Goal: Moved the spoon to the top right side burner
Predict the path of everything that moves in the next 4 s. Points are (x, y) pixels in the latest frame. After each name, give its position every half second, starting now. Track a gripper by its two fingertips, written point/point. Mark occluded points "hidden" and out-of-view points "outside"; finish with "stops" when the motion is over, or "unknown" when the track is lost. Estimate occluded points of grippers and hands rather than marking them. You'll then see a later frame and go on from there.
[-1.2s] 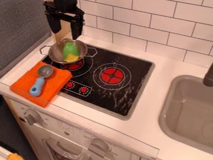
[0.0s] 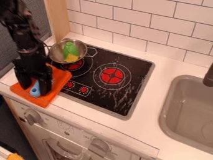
blue-handled spoon: (42, 80) (45, 82) (49, 84) (51, 84) (51, 84) (54, 70) (90, 61) (126, 57) (126, 58)
orange cloth: (41, 84) (44, 85) (48, 86) stops
black robot gripper: (26, 88)/(45, 95) (29, 90)/(47, 97) (33, 87)/(52, 94) (37, 88)/(52, 94) (40, 91)/(50, 95) (42, 76)/(53, 80) (80, 67)/(91, 71) (116, 61)/(127, 65) (111, 56)/(129, 63)

